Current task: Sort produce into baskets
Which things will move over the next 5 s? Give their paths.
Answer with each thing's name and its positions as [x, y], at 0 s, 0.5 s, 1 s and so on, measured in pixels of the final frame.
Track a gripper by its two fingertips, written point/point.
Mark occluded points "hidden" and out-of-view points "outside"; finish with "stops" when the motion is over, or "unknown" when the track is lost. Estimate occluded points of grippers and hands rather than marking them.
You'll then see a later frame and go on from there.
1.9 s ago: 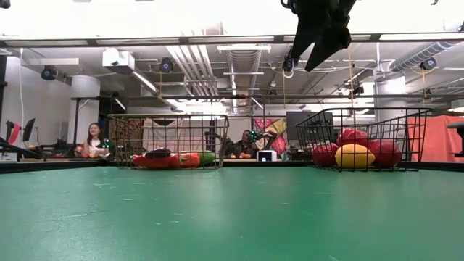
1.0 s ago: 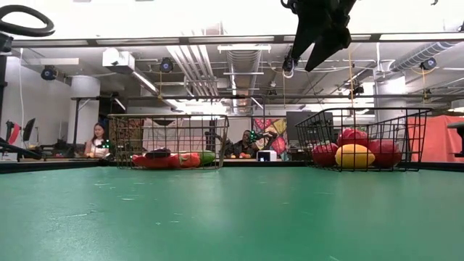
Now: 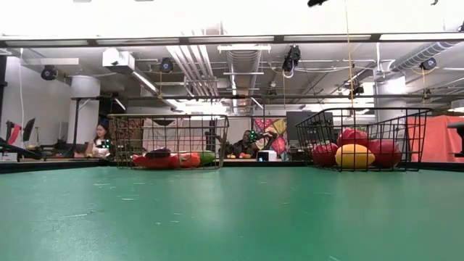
dark red apple: hidden hidden hidden hidden hidden hidden hidden hidden [320, 46] [335, 86] [339, 108]
robot's left gripper: outside outside outside outside outside outside outside [235, 7]/outside [182, 79]/[160, 32] [189, 81]/[181, 49] [190, 80]/[185, 52]
robot's right gripper: outside/[310, 10] outside outside outside outside outside outside outside [304, 30]/[314, 29] [335, 89]/[349, 85] [331, 104]/[347, 101]

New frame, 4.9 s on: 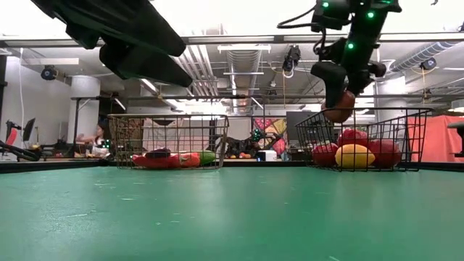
dark red apple: [338, 106] [342, 117] [346, 144] [347, 151] stops
robot's left gripper: [188, 81]/[181, 51] [192, 78]/[190, 53] [191, 79]/[186, 50] outside [175, 35]/[169, 17] [138, 30]/[122, 7] [125, 34]/[109, 13] [123, 58]/[106, 41] [124, 78]/[110, 60] stops
robot's right gripper: [330, 103]/[346, 100] [334, 112]/[350, 110] [329, 111]/[351, 109] [304, 56]/[316, 66] [326, 13]/[328, 32] [354, 18]/[352, 38] [371, 26]/[365, 45] [370, 27]/[361, 44] [367, 35]/[358, 53] stops

